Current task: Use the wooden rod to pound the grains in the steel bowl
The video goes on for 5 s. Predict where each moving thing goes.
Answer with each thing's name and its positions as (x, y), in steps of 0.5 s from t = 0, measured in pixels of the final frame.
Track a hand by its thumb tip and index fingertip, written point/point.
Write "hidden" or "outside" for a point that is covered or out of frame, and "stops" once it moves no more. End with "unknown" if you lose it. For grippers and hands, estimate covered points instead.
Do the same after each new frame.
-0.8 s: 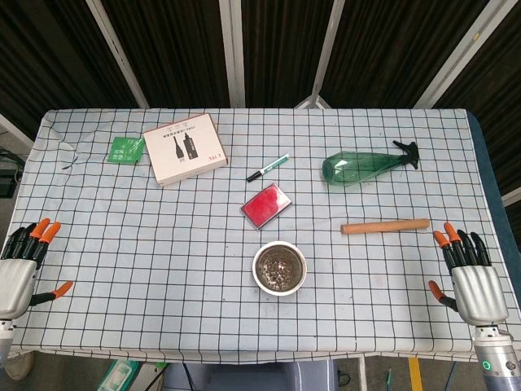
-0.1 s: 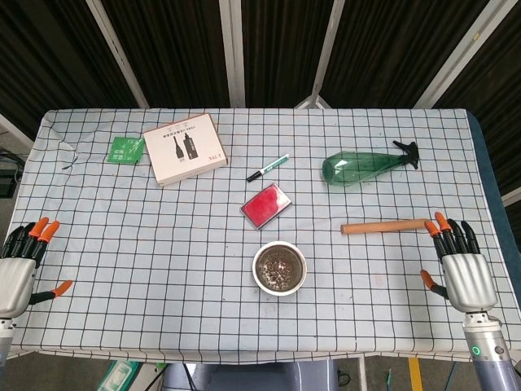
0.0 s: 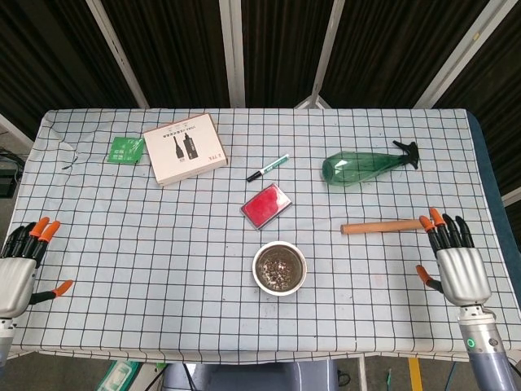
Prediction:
wooden rod: (385, 226) (385, 226) (385, 226) (385, 226) (385, 226) (385, 227) (385, 226) (381, 226) (376, 226) (373, 225) (348, 229)
right robot hand: (418, 266)/(422, 218) (388, 249)/(384, 215) (370, 238)/(365, 213) (363, 235)/(359, 215) (360, 236)/(356, 218) (356, 236)/(352, 220) (353, 233)/(350, 221) (349, 231)/(347, 219) (347, 230)/(345, 216) (349, 226)/(348, 212) (339, 227)/(339, 212)

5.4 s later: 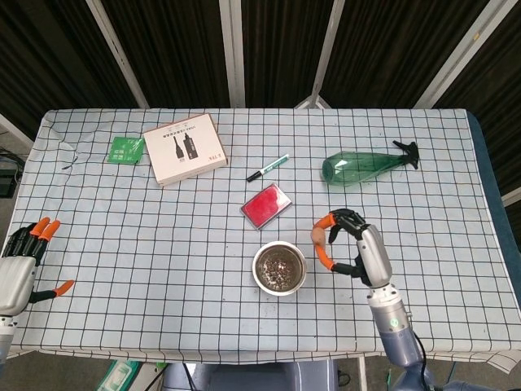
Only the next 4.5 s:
wooden rod: (319, 239) (279, 268) (279, 260) (280, 257) (279, 257) (280, 258) (280, 257) (317, 238) (394, 224) (379, 234)
right robot hand: (317, 246)/(316, 227) (276, 275)/(274, 256) (275, 265)/(275, 248) (276, 262)/(276, 244) (275, 261)/(275, 244) (276, 262)/(277, 245) (275, 261)/(275, 243) (310, 243)/(311, 225) (380, 225)/(382, 209) (375, 247)/(377, 210)

